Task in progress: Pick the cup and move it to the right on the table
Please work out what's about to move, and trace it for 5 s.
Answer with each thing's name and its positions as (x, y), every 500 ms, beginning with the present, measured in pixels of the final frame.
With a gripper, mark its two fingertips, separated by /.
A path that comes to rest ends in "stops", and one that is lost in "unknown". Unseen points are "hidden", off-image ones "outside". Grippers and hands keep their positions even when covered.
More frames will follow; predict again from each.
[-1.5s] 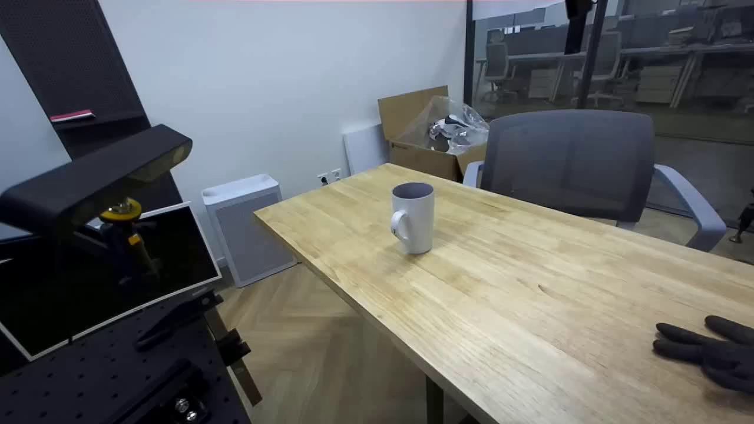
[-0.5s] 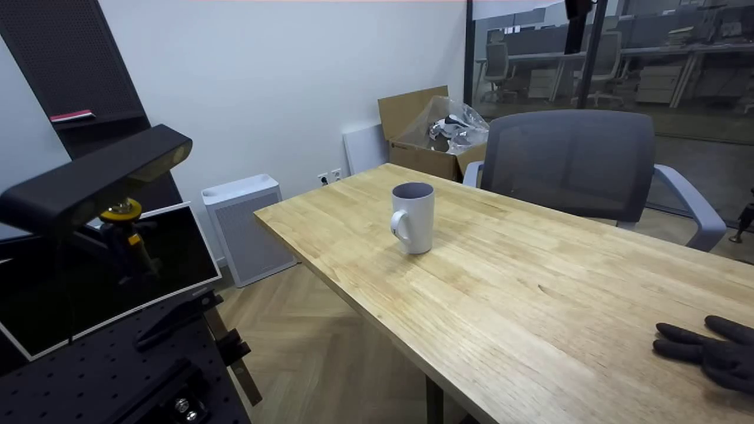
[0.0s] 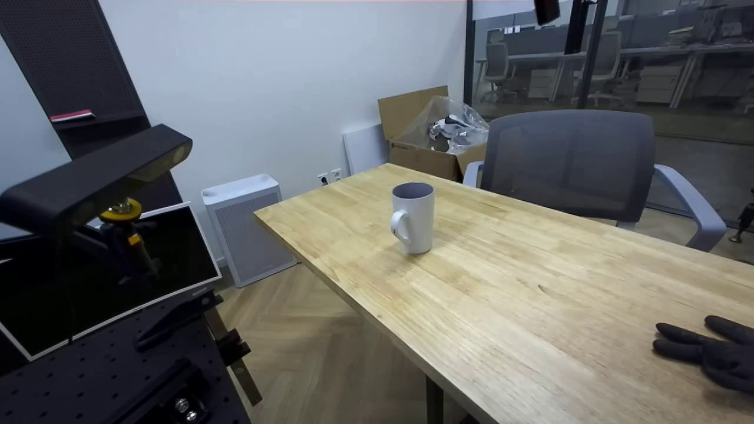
gripper: outside/(554, 12) outside/(479, 27) (520, 8)/(431, 41) (488, 37)/(413, 57) (472, 58)/(408, 72) (469, 81)/(410, 90) (461, 99)/(406, 104) (458, 118)/(404, 121) (459, 133)/(406, 135) stops

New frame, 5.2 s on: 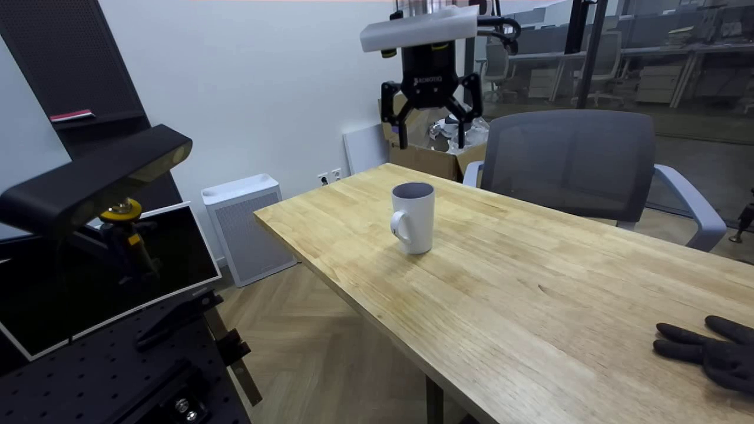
white mug: (412, 218) (412, 218) (412, 218) (412, 218) (412, 218) (412, 218) (412, 218) (417, 218) (421, 218) (425, 215) (427, 202)
gripper: (458, 147)/(406, 148) (458, 166)/(408, 165) (469, 178)/(420, 175) (471, 191)/(425, 188) (470, 198)/(424, 194) (457, 200)/(414, 197) (452, 208)/(409, 203) (447, 214)/(425, 212) (445, 216)/(440, 216) (446, 216)/(441, 215) (448, 195)/(443, 195)

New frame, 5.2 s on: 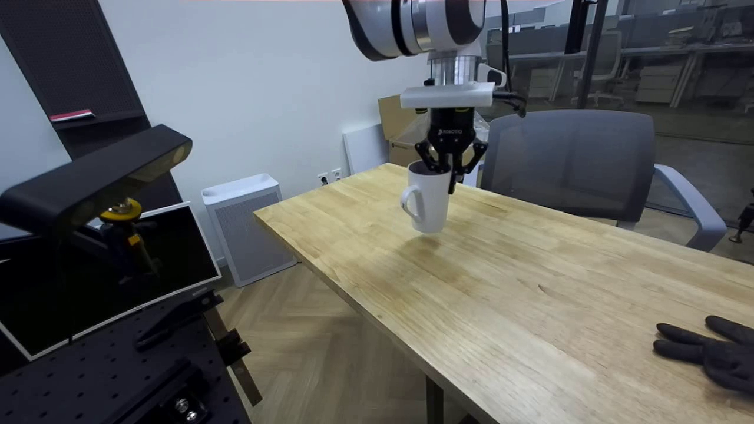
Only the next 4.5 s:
white mug: (428, 197) (464, 217) (500, 238) (539, 257) (579, 270) (597, 287) (601, 299) stops
gripper: (450, 194)/(445, 194) (486, 215)/(480, 214) (532, 238)/(525, 237) (576, 255)/(568, 253) (624, 272)/(613, 270) (646, 296)/(635, 292) (643, 314)/(632, 310) (648, 315)/(628, 309) (668, 300)/(598, 281) (674, 196)/(579, 191)

